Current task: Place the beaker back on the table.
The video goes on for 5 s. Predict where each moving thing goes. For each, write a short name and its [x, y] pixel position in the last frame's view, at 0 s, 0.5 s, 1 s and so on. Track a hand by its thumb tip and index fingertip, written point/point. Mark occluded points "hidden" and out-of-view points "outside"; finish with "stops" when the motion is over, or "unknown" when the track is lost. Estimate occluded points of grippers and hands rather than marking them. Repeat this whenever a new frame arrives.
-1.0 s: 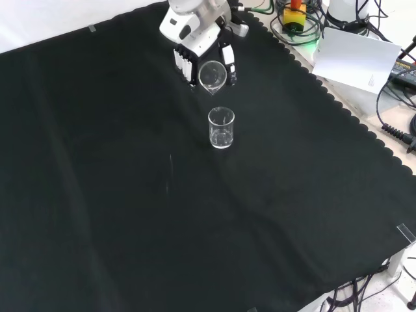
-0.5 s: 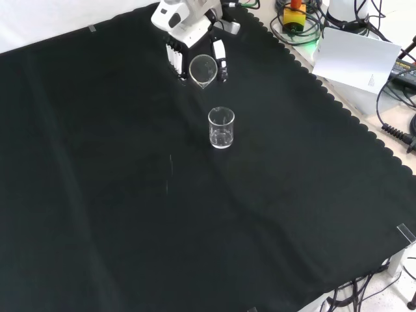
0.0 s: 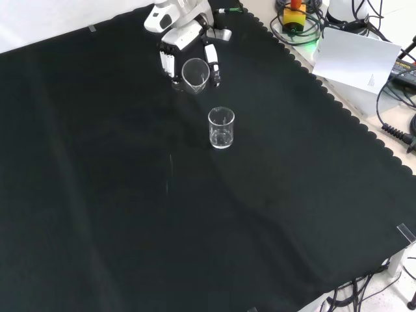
clear glass beaker with spout: [196, 76] [188, 90] [181, 102] [174, 110] [171, 115] [168, 119] [168, 120] [170, 122] [164, 122] stops
white five-fingered robot hand: [216, 84]/[177, 85] [209, 95]/[170, 99] [202, 106]/[164, 111] [195, 113]/[157, 120] [192, 118]/[155, 124] [189, 123]/[152, 129] [188, 124]/[151, 130] [190, 126]/[154, 131] [183, 125]/[148, 131] [182, 125]/[144, 131] [182, 126]/[143, 132]

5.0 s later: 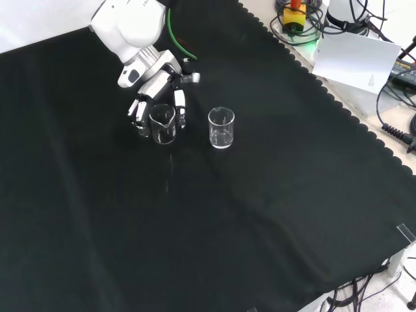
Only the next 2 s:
white five-fingered robot hand: [182, 126]/[143, 132] [180, 126]/[134, 134] [182, 123]/[134, 133] [184, 116]/[133, 125] [185, 99]/[131, 104]

